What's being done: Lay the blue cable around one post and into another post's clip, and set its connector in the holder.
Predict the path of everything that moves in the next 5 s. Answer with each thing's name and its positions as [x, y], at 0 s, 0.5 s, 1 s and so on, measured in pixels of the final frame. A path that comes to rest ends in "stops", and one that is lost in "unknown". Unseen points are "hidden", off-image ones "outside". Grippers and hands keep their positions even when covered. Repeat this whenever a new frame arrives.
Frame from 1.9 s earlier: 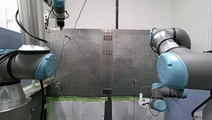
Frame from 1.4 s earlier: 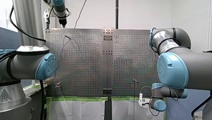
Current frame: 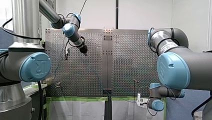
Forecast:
robot's left gripper: [86, 52] [93, 61] [93, 68] [91, 75] [92, 77] [93, 80] [95, 78] [100, 78] [100, 83] [102, 86] [104, 88]

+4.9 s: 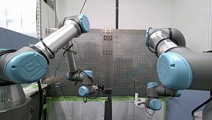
robot's left gripper: [104, 88] [103, 89] [103, 89] [103, 94] [105, 98] [106, 95] [106, 92] stops

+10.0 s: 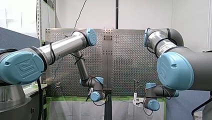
blue cable: [92, 69] [92, 69] [92, 69] [92, 69] [92, 69] [92, 69] [92, 69] [92, 69] [94, 68] [96, 67] [98, 67]
robot's left gripper: [106, 95] [107, 95] [107, 95] [109, 94] [110, 95] [110, 95] [110, 95] [111, 96] [115, 92] [119, 91] [122, 90]
robot's right gripper: [141, 102] [142, 102] [143, 102] [144, 102] [145, 102] [145, 102] [145, 102] [145, 103] [147, 103] [151, 97] [156, 89]

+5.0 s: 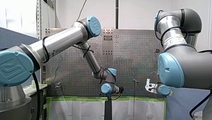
robot's left gripper: [122, 90] [123, 88] [123, 87] [124, 84] [123, 83] [123, 82] [122, 81] [122, 81] [121, 79] [121, 79] [120, 78]
robot's right gripper: [156, 89] [161, 84] [158, 82] [160, 83] [161, 84] [160, 83] [159, 83] [158, 82] [158, 83] [158, 82] [159, 79]

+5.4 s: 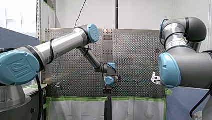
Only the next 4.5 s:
robot's left gripper: [120, 78] [123, 79] [128, 82] [129, 84] [131, 84] [131, 83] [131, 83] [131, 82] [128, 74] [121, 68]

